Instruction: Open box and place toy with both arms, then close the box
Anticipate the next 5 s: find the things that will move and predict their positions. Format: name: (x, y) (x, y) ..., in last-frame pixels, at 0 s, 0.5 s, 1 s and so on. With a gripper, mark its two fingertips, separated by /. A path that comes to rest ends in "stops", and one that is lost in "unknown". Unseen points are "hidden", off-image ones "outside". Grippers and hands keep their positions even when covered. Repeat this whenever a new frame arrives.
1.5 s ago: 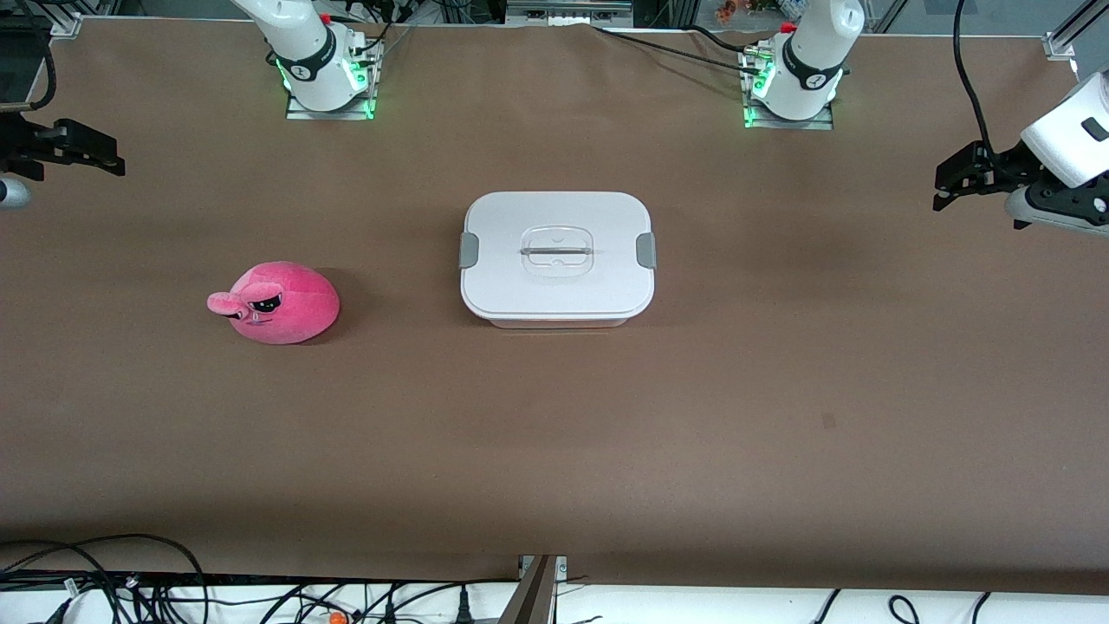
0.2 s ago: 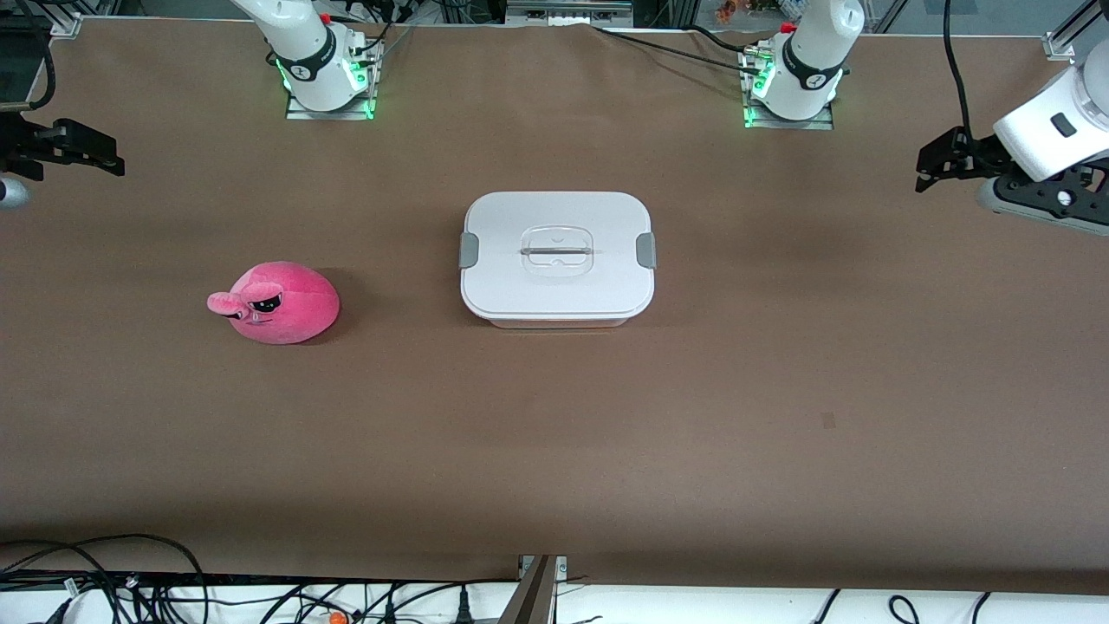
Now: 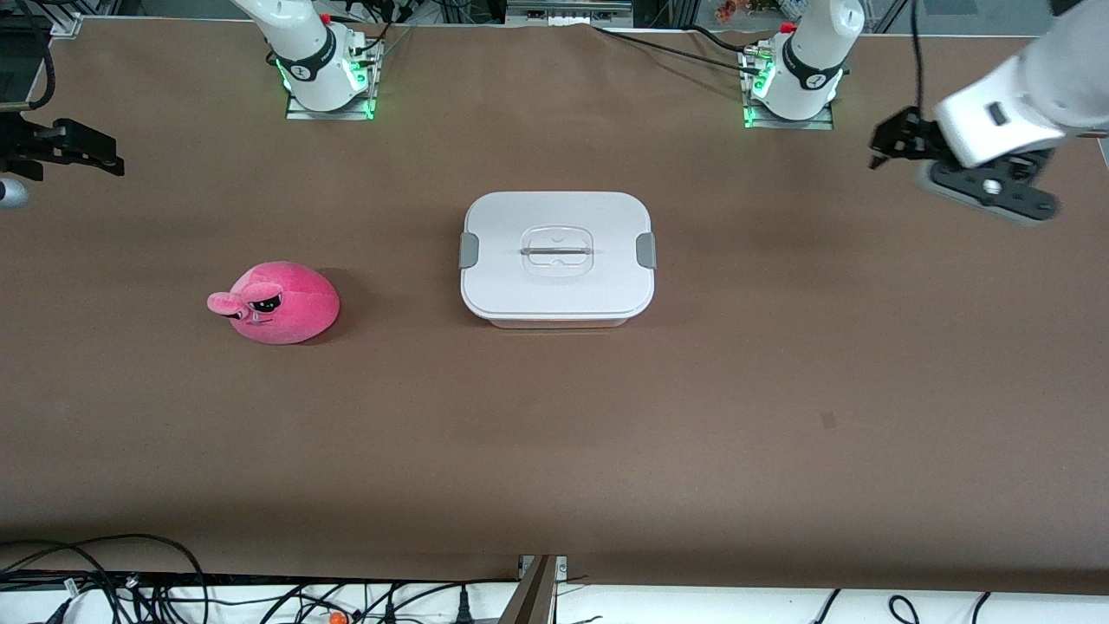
white box lid with gray clips: (556, 255) (556, 255) (556, 255) (556, 255) (556, 255) (556, 255) (563, 251) (674, 245) (785, 238) (863, 242) (921, 253)
pink plush toy: (279, 302) (279, 302) (279, 302) (279, 302) (279, 302) (279, 302) (279, 302) (283, 305) (288, 309) (330, 291) (397, 258)
robot's left gripper: (877, 164)/(944, 188) (743, 147)/(793, 189) (634, 190)/(663, 239) (570, 199)/(588, 248) (556, 218)/(569, 262) (556, 239)/(559, 248) (561, 239)/(562, 243) (623, 213)/(625, 217) (759, 219)/(760, 223) (918, 238)/(919, 243) (950, 242)/(951, 247)
robot's right gripper: (44, 173)/(118, 168) (49, 178)/(123, 173) (57, 184)/(129, 179) (79, 202)/(146, 198) (130, 251)/(189, 241) (179, 264)/(230, 250) (208, 274)/(255, 260) (233, 287)/(275, 273) (257, 292)/(266, 289) (272, 287)/(276, 285) (355, 244)/(359, 240)

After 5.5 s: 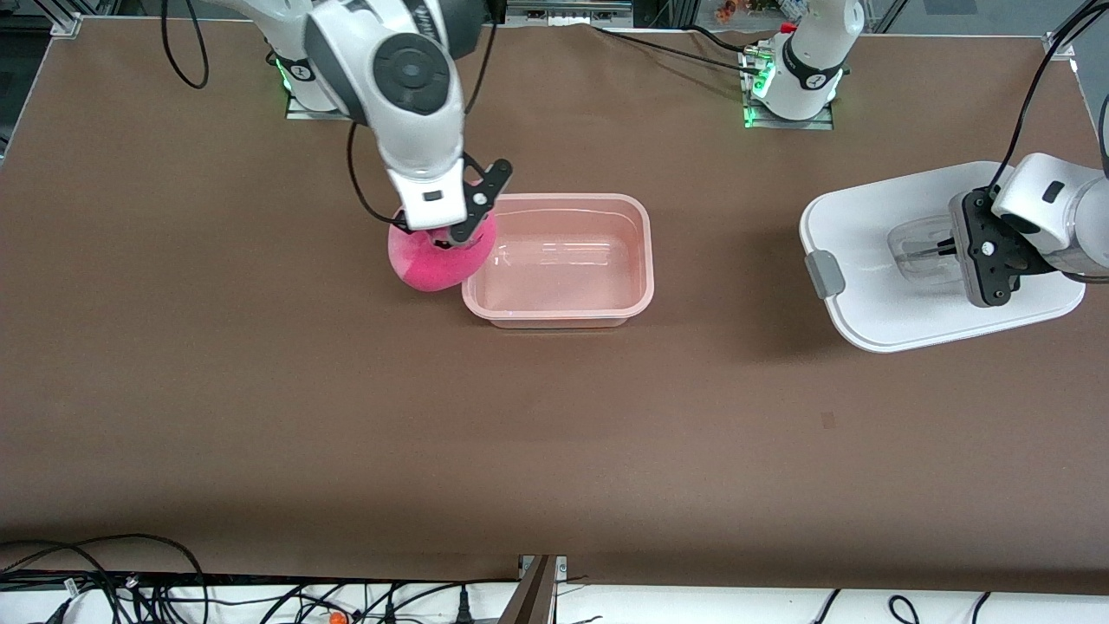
white box lid with gray clips: (943, 257) (943, 257) (937, 258) (914, 256) (814, 247) (654, 243) (576, 256) (563, 255) stops
pink plush toy: (442, 246) (462, 245) (507, 247) (548, 265) (548, 265) (548, 265) hidden hidden hidden hidden hidden
robot's left gripper: (947, 245)/(948, 250) (946, 245)/(947, 250) (942, 247)/(943, 252) (932, 247)/(933, 251) (824, 230)/(823, 235) (641, 230)/(642, 235) (573, 251)/(573, 254) (564, 250)/(564, 254) stops
robot's right gripper: (429, 217)/(432, 213) (463, 227)/(465, 222) (503, 217)/(528, 191) (442, 205)/(494, 175) (251, 271)/(321, 259) (177, 289)/(244, 287) (166, 292)/(233, 292) (86, 278)/(152, 286) (53, 194)/(121, 199) (52, 155)/(126, 159) (58, 163)/(131, 167)

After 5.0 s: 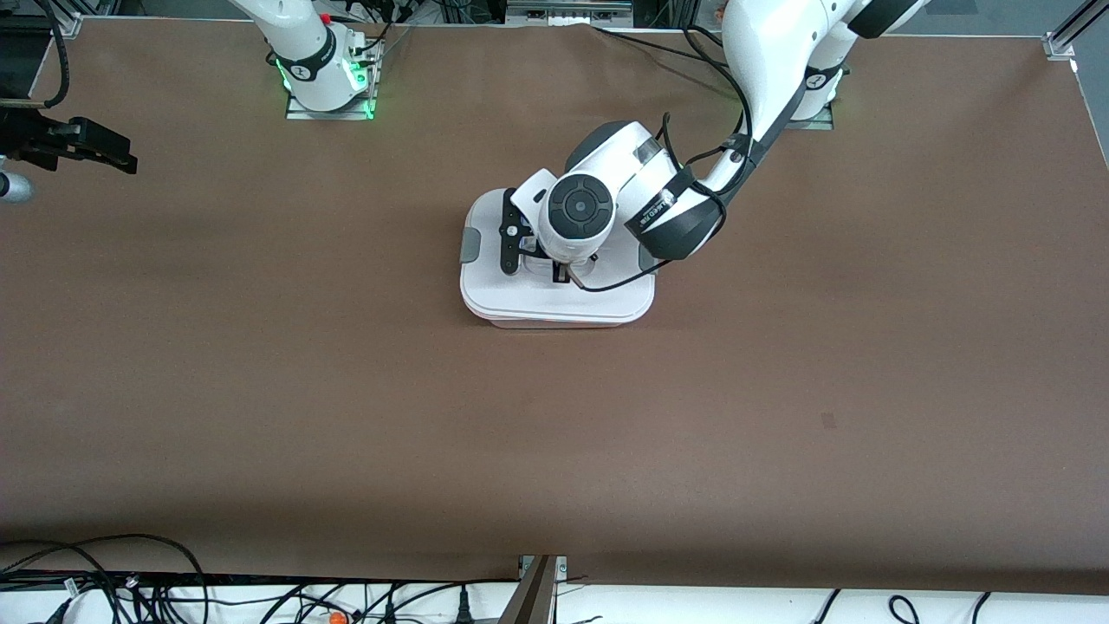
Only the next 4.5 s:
robot's left gripper: (560, 248)/(560, 252) (560, 248)/(560, 252) (559, 248)/(560, 252) (558, 245)/(558, 249) (559, 246)/(559, 250) (559, 248)/(559, 252) (560, 250)/(560, 254) (562, 246)/(564, 263) (570, 201)/(592, 250) (692, 201)/(741, 245)

